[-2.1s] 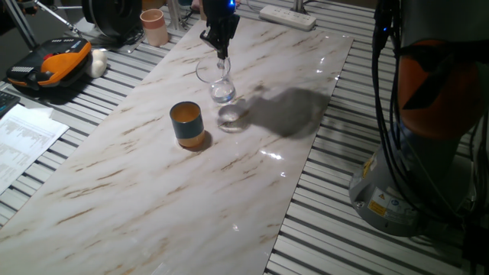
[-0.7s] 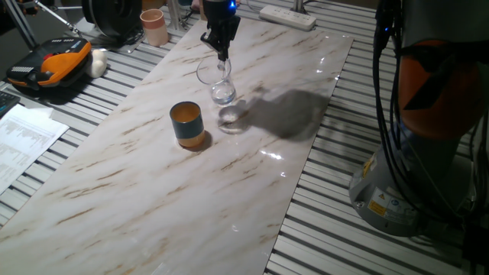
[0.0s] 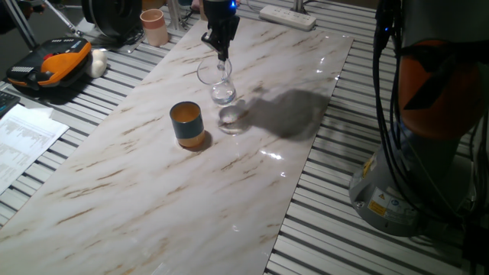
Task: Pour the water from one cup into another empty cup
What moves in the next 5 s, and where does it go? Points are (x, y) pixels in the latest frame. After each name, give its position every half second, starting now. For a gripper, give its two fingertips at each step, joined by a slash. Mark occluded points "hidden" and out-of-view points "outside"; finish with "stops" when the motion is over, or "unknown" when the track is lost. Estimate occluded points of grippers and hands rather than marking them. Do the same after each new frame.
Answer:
clear glass mug: (218, 81) (218, 81) (215, 79) (209, 75) (205, 74) (201, 76) (199, 75) (197, 76) stops
gripper: (222, 59)/(223, 58) (222, 59)/(223, 59) (221, 59)/(221, 58) (211, 52)/(212, 51) (209, 52)/(210, 51) (204, 55)/(205, 54) (201, 54)/(202, 53) (198, 56)/(199, 55) (196, 58)/(197, 57) stops

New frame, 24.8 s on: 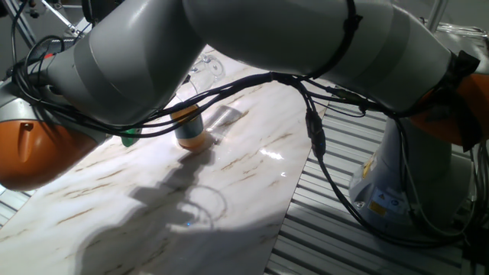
gripper: (185, 77)/(186, 76) (186, 78)/(186, 77) (186, 79)/(186, 78) (186, 79)/(186, 78) (186, 79)/(186, 78) (186, 79)/(186, 77) (186, 79)/(186, 78) (186, 79)/(186, 78) (187, 74)/(188, 73) (188, 72)/(188, 71) (189, 67)/(190, 66)

